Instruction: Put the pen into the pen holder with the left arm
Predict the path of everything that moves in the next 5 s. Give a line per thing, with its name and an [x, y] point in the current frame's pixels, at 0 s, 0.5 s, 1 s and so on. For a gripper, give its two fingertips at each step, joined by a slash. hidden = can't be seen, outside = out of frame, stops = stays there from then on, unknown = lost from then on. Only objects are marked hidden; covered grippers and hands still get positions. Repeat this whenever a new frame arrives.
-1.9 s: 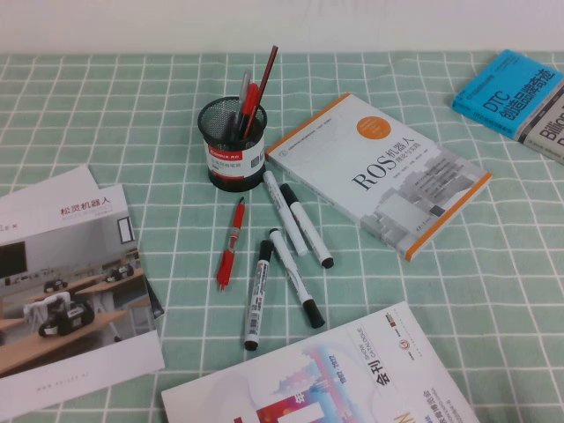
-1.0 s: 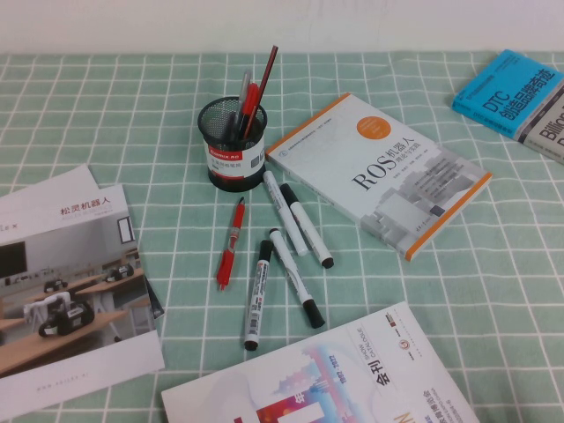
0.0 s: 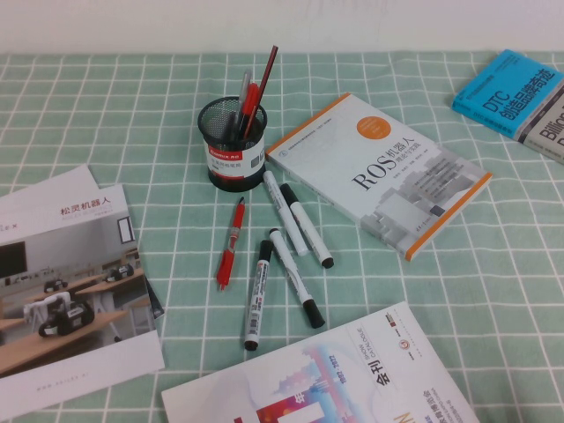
red retractable pen: [231, 244] [231, 244] [231, 244] [231, 244] [231, 244] [231, 244] [231, 244] [231, 244] [231, 244] [233, 244] [256, 196]
robot's left gripper: outside [7, 313]/[7, 313] [103, 234]/[103, 234] [199, 224]/[199, 224] [240, 232]/[240, 232] [214, 237]/[241, 243] [220, 249]/[245, 253] [224, 242]/[242, 247] [226, 246]/[243, 251] [231, 250]/[237, 251] [240, 244]/[246, 246]

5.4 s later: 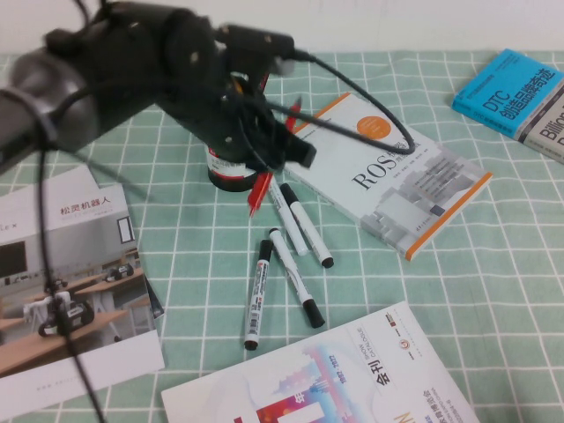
red retractable pen: [275, 157] [252, 114] [228, 71] [227, 82] [220, 115] [218, 122] stops
robot's left gripper: [271, 163]/[278, 166] [228, 67]/[235, 69] [225, 73]/[231, 73] [223, 100]/[230, 100] [214, 96]/[240, 100] [189, 16]/[190, 16] [94, 174]/[94, 174] [30, 312]/[30, 312] [40, 342]/[40, 342] outside outside

